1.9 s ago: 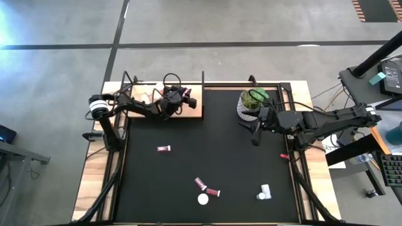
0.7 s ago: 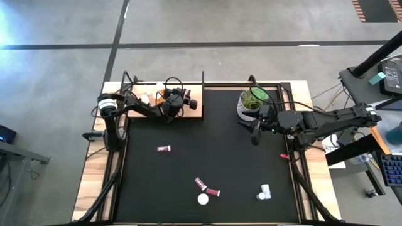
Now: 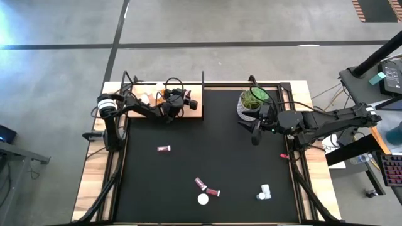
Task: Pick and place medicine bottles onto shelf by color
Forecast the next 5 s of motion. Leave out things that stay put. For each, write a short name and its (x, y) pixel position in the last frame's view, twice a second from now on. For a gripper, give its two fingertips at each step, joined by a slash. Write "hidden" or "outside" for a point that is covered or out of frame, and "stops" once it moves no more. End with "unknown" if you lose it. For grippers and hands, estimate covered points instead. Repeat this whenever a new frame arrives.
left gripper: (185, 89)/(191, 91) (184, 89)/(191, 92) (183, 92)/(190, 96) (184, 91)/(192, 95) (184, 88)/(192, 92) (189, 86)/(196, 91) (198, 97)/(203, 105) (192, 123)/(193, 132) (172, 144)/(169, 155) (165, 143)/(163, 155) (164, 145)/(164, 153)

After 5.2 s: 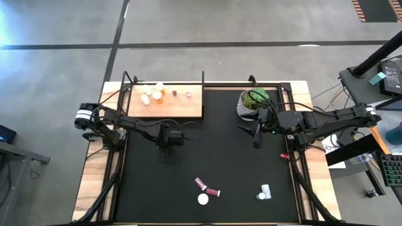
pink bottle with white cap: hidden (180, 143) (190, 128) (192, 112) (186, 100) (187, 99) stops
left gripper: (164, 146)/(164, 152) (175, 142)/(177, 148) (188, 125)/(192, 131) (190, 109)/(196, 113) (185, 97)/(191, 100) (186, 95)/(192, 97) stops

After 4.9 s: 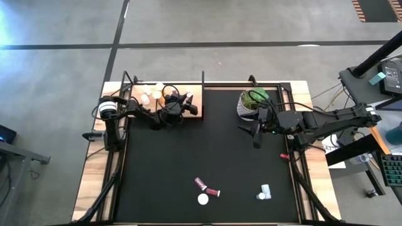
left gripper: (187, 94)/(193, 96) (186, 94)/(193, 97) (186, 95)/(193, 97) (186, 95)/(193, 97) (186, 96)/(192, 98) (185, 96)/(192, 98) (185, 95)/(192, 98) (185, 89)/(192, 93) (185, 83)/(192, 89) (192, 94)/(196, 102) (199, 108)/(200, 119)

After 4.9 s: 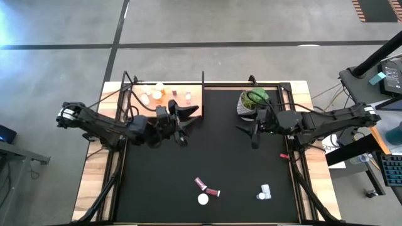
left gripper: (199, 107)/(200, 117) (199, 114)/(198, 126) (199, 122)/(196, 136) (194, 122)/(192, 136) (191, 120)/(189, 134) (192, 118)/(190, 132) (192, 118)/(190, 132) (192, 117)/(191, 131) (192, 117)/(191, 131) (184, 117)/(182, 130) (181, 116)/(179, 129)
right gripper: (238, 115)/(236, 126) (233, 134)/(231, 144) (228, 153)/(226, 161) (241, 177)/(244, 185) (252, 192)/(261, 201) (255, 191)/(264, 200) (256, 192)/(264, 200) (257, 193)/(263, 199) (243, 179)/(249, 185) (218, 152)/(221, 158) (209, 141)/(210, 148)

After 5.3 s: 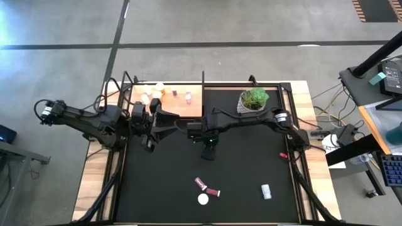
left gripper: (180, 116)/(178, 129) (179, 114)/(178, 127) (179, 114)/(178, 127) (180, 114)/(179, 127) (184, 118)/(184, 131) (193, 127)/(195, 139) (203, 132)/(205, 146) (205, 134)/(206, 146) (204, 135)/(206, 146) (205, 136)/(206, 145) (205, 138)/(206, 145)
right gripper: (206, 137)/(207, 144) (203, 137)/(203, 144) (203, 137)/(203, 144) (203, 134)/(203, 145) (208, 129)/(208, 141) (221, 127)/(222, 138) (235, 142)/(239, 153) (238, 146)/(242, 156) stops

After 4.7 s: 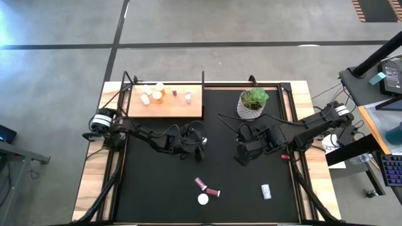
small white bottle: (204, 141) (205, 142) hidden hidden hidden hidden hidden hidden hidden hidden (175, 100)
left gripper: (205, 137)/(206, 144) (205, 139)/(206, 145) (195, 124)/(196, 130) (184, 110)/(186, 115) (175, 98)/(178, 102) (174, 96)/(178, 102) (173, 95)/(178, 101) (174, 93)/(179, 99) (175, 92)/(181, 96) (177, 91)/(183, 93) (185, 107)/(188, 113)
right gripper: (239, 146)/(243, 156) (239, 146)/(243, 156) (239, 146)/(243, 156) (239, 146)/(243, 156) (239, 146)/(243, 156) (239, 146)/(243, 156) (239, 146)/(243, 156) (239, 146)/(243, 156) (239, 146)/(243, 156) (243, 156)/(248, 166) (251, 178)/(258, 187)

